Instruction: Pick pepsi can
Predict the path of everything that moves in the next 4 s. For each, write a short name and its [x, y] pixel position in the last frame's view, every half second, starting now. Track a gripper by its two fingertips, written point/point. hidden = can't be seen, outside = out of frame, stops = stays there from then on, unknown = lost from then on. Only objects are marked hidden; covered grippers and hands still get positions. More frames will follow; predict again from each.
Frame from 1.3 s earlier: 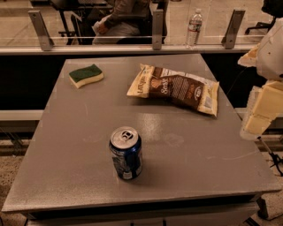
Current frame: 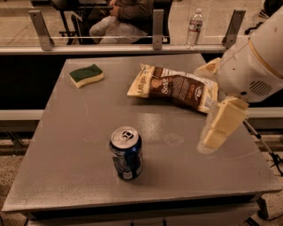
blue Pepsi can: [126, 153] [126, 153] [126, 153] [126, 153] [126, 152] [125, 152] [126, 148] [134, 128] [140, 104]
robot gripper: [203, 150]/[195, 72] [173, 161]/[167, 85] [154, 169]/[149, 94] [141, 172]/[136, 103] [130, 170]/[126, 114] [119, 168]/[115, 125] [115, 162]/[112, 127] [122, 138]/[120, 107] [127, 110]/[126, 84]

